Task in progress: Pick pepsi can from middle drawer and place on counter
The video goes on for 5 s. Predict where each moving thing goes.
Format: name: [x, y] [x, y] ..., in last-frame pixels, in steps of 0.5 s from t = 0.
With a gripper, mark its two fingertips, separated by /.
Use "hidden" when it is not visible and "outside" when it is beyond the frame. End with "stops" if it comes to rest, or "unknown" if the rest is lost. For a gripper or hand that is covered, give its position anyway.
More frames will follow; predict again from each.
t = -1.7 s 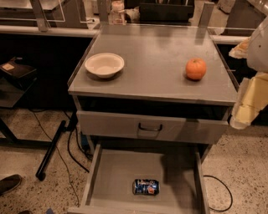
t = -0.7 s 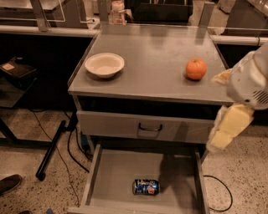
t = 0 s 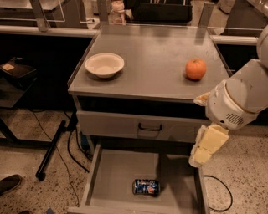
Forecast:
robot gripper: [194, 164]/[195, 100] [188, 171]/[191, 111] [183, 178]/[186, 121] [177, 186]/[182, 132] [173, 197]/[179, 147] [172, 201]/[179, 153] [161, 197]/[171, 154] [150, 195]/[162, 156] [147, 199]/[160, 158] [146, 200]/[159, 160] [146, 199]/[158, 161]

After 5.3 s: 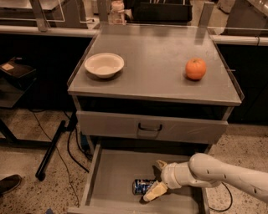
blue pepsi can: [146, 187] [146, 187] [146, 187] [146, 186] [146, 185] [147, 183] [147, 179] [146, 178] [145, 174] [148, 169] [149, 162]
robot gripper: [146, 199]/[157, 161] [146, 201]/[158, 164] [146, 201]/[157, 166] [146, 198]/[157, 168] [146, 195]/[156, 169] [146, 192]/[155, 171] [147, 189]/[154, 173] [146, 188]/[153, 173] [145, 185]/[153, 169] [147, 180]/[156, 164] [148, 174]/[157, 157]

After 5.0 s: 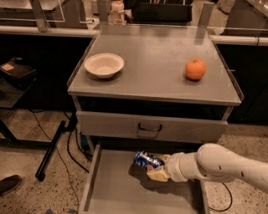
blue pepsi can: [149, 162] [152, 158] [156, 153] [163, 141] [167, 129] [166, 120] [160, 101] [165, 84] [167, 78] [157, 73] [145, 69]
robot gripper: [148, 174]/[157, 157] [152, 170]/[162, 153] [155, 166]/[166, 149] [161, 156]/[173, 136] [166, 145]/[178, 123] [164, 135]/[177, 114] [160, 115]/[172, 96] [165, 98]/[177, 78] [167, 92]/[178, 71] [158, 86]/[169, 67] [146, 82]/[157, 64]

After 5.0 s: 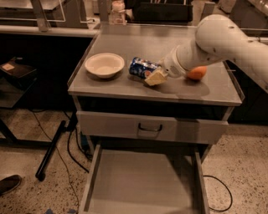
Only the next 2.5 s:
blue pepsi can: [145, 69] [139, 69] [139, 69] [139, 69] [140, 70] [141, 69]
robot gripper: [146, 82]/[157, 64] [141, 81]/[153, 65] [141, 81]/[152, 64] [140, 82]/[152, 64] [140, 88]/[155, 61] [139, 94]/[157, 59]

